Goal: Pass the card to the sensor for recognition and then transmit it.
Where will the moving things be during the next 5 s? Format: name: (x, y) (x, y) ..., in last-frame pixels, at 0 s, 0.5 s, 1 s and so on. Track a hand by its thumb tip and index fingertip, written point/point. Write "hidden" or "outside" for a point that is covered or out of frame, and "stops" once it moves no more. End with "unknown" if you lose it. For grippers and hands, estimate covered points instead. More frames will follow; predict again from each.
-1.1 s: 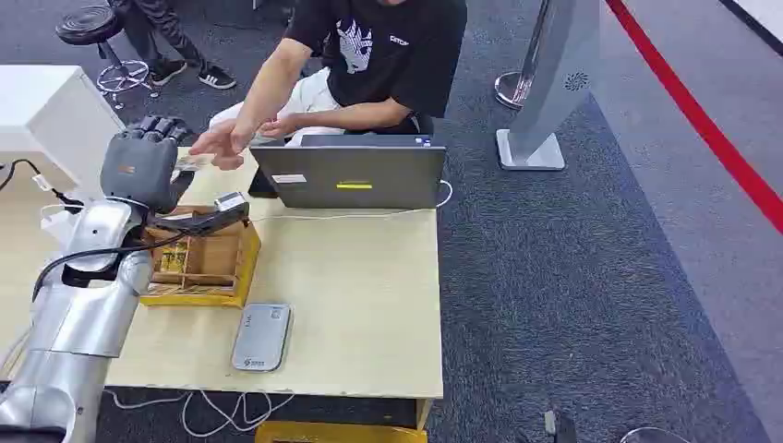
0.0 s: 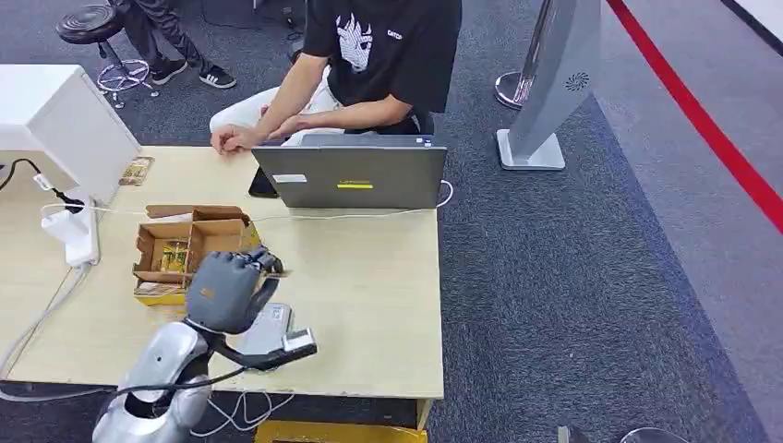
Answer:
yellow printed card: (273, 272) hidden (295, 328) (283, 271) (256, 205) (225, 158) (207, 164) stops
left robot hand: (274, 280)/(280, 266) (292, 352)/(296, 339) (299, 338)/(303, 326) (287, 279)/(293, 264) (260, 227)/(265, 196) (231, 201)/(232, 144) (268, 266)/(267, 196) (254, 311)/(254, 245) (235, 318)/(235, 252) (215, 326)/(215, 259) (204, 326)/(206, 259)
human hand on the left: (229, 148)/(220, 153) (234, 148)/(229, 155) (235, 148)/(231, 156) (230, 139)/(227, 146) (219, 132)/(216, 141) (206, 132)/(203, 143) (220, 147)/(210, 155) (241, 146)/(230, 154) (244, 146)/(234, 155) stops

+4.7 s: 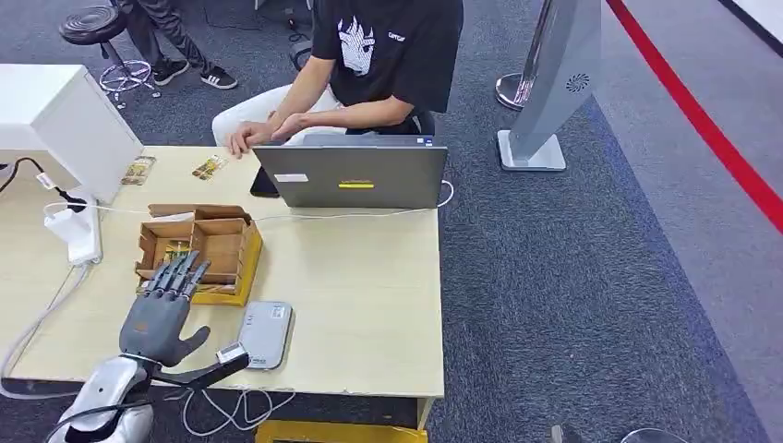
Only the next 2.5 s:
yellow printed card: (196, 290) (196, 290) (196, 290) (199, 292) (202, 292) (188, 218)
left robot hand: (207, 329)/(207, 262) (202, 323)/(205, 257) (197, 318)/(201, 253) (188, 300)/(192, 285) (191, 299)/(194, 285) (180, 228)/(184, 213)
human hand on the left: (247, 147)/(239, 155) (247, 147)/(239, 155) (247, 147)/(239, 155) (247, 147)/(239, 155) (247, 147)/(239, 155) (248, 122)/(232, 130)

